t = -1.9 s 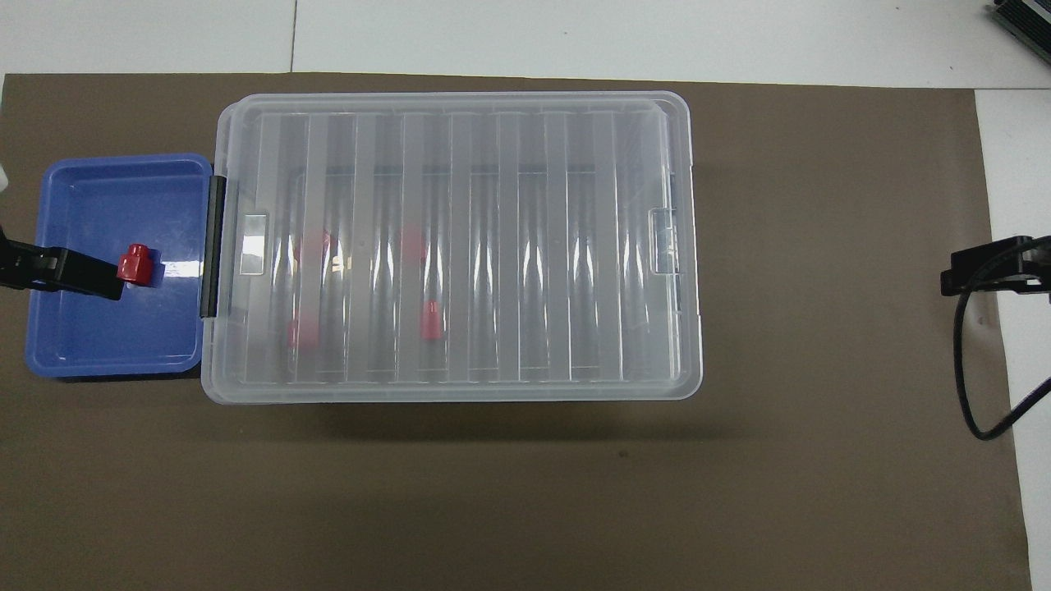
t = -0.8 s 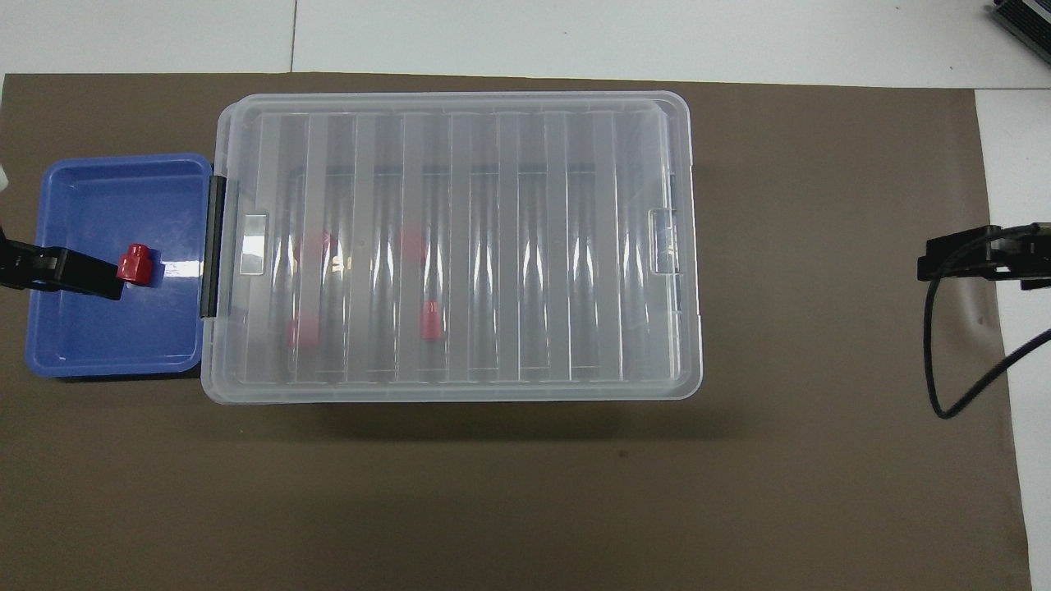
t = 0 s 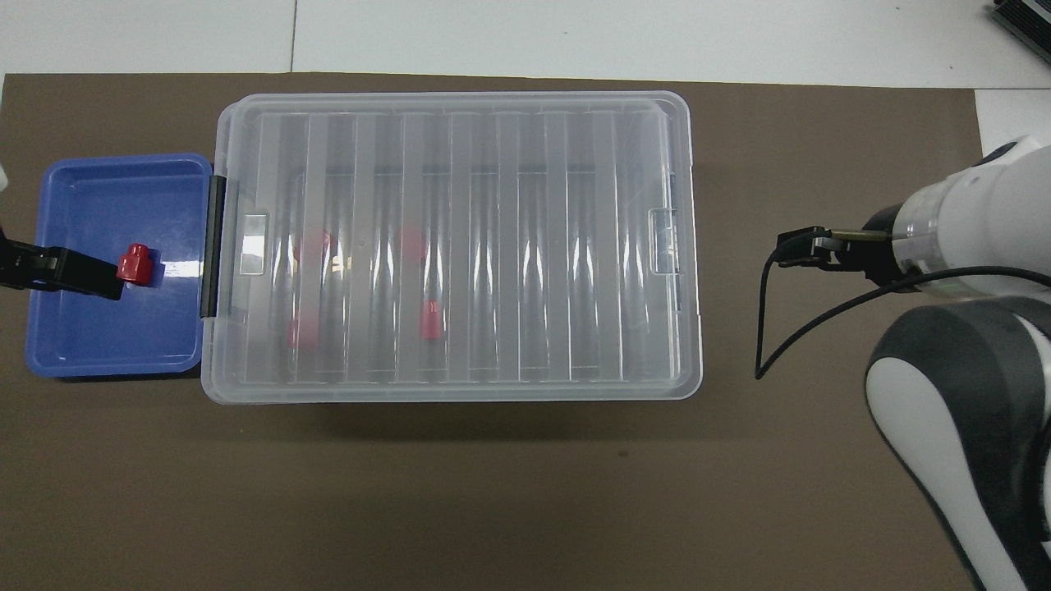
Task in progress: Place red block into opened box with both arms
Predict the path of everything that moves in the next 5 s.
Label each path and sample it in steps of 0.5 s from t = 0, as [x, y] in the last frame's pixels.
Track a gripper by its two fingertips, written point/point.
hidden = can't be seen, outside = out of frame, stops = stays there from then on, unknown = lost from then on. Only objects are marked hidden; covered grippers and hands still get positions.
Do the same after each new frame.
clear ribbed plastic lid: [453, 246] [453, 246] [453, 246] [453, 246] [459, 246] [524, 246] [573, 246] [619, 247] [639, 249] stops
robot's left gripper: [111, 287]/[21, 278] [111, 287]/[21, 278] [110, 287]/[20, 278] [64, 283]/outside [60, 281]/outside [49, 264]/outside [74, 251]/outside [126, 270]/[59, 276] [149, 285]/[89, 286] [159, 285]/[102, 281] [169, 281]/[114, 274]
robot's right gripper: [862, 268]/[783, 257] [769, 260]/[698, 251] [760, 275]/[691, 268] [748, 271]/[680, 268] [757, 282]/[689, 283] [813, 273]/[745, 283] [859, 266]/[793, 288] [891, 259]/[833, 295] [911, 256]/[859, 299] [920, 251]/[861, 291] [945, 276]/[857, 282]

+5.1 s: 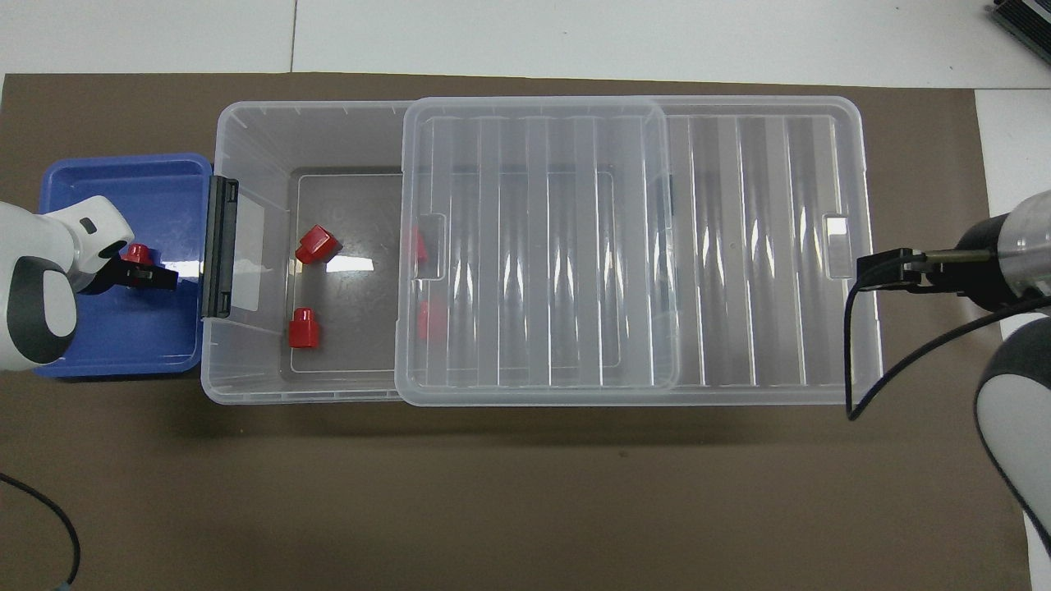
red block: [136, 264] [147, 258] [141, 256] [123, 250] [86, 245] [207, 251] hidden [347, 294] hidden hidden hidden
robot's left gripper: [168, 280]/[114, 274] [156, 279]/[134, 277] [155, 280]/[134, 278] [128, 275]/[106, 272] [83, 270]/[57, 270] [239, 261]/[212, 268] [331, 286]/[308, 294] [367, 317]/[346, 325] [383, 325]/[363, 332] [384, 322]/[359, 330] [382, 310]/[336, 327]
robot's right gripper: [956, 284]/[864, 281] [1008, 276]/[909, 258] [996, 274]/[899, 256] [988, 275]/[892, 262] [984, 282]/[888, 269] [987, 286]/[891, 274] [985, 287]/[889, 276] [981, 285]/[886, 273] [979, 286]/[885, 275] [982, 261]/[892, 249] [1010, 255]/[927, 245]

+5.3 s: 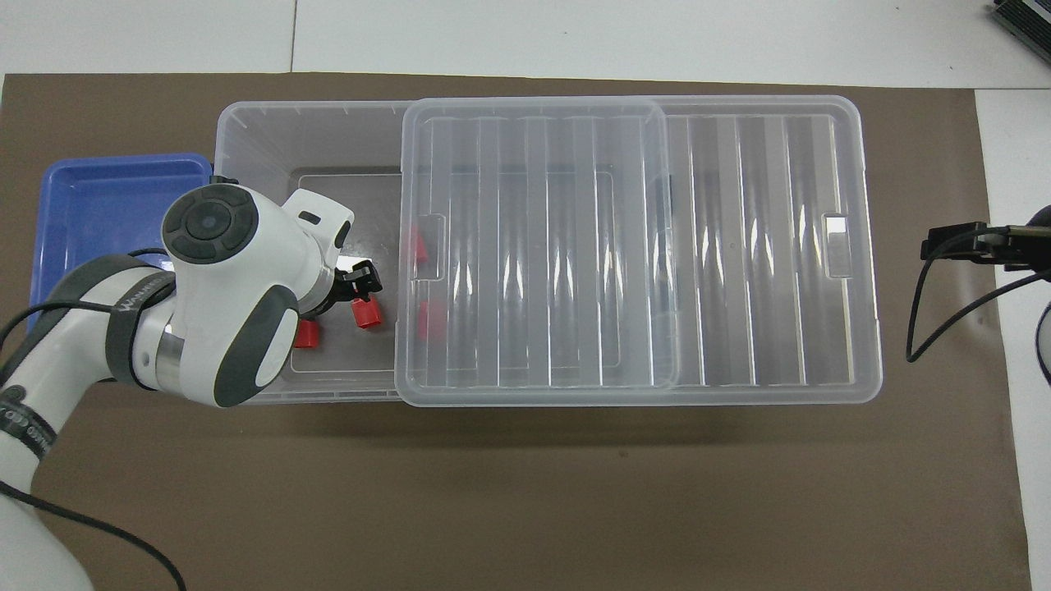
clear ribbed plastic lid: [636, 250] [636, 250] [636, 250] [636, 250] [621, 250] [574, 247] [551, 246] [522, 246] [489, 246] [462, 246] [451, 246]
robot's left gripper: [362, 293]/[312, 312] [303, 274]/[232, 296] [146, 267]/[62, 277] [86, 276]/[2, 279] [73, 274]/outside [45, 286]/outside [79, 296]/outside [93, 304]/[0, 285] stops
robot's right gripper: [1008, 260]/[928, 250] [983, 259]/[914, 250] [945, 255]/[930, 253] [916, 240]/[916, 240] [865, 235]/[864, 235] [815, 227]/[815, 227] [779, 230]/[779, 230] [745, 229]/[744, 229] [719, 235]/[718, 235] [713, 236]/[712, 236] [700, 239]/[699, 239]

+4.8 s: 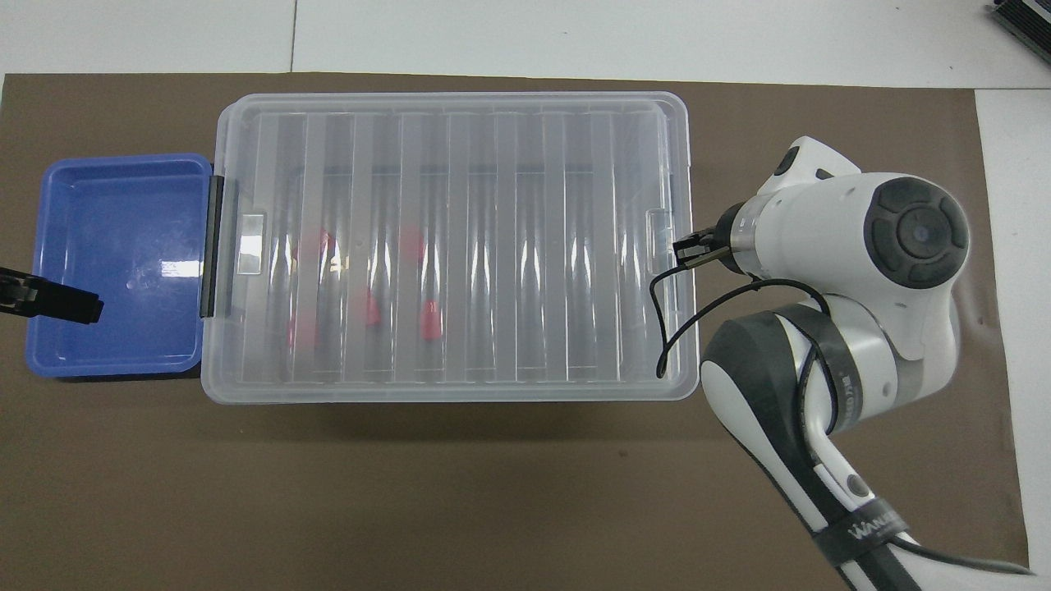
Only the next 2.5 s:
robot's right gripper: [702, 239]/[701, 239] [725, 234]/[725, 234] [864, 251]/[844, 251] [972, 251]/[879, 242] [981, 261]/[885, 252] [977, 269]/[881, 260]

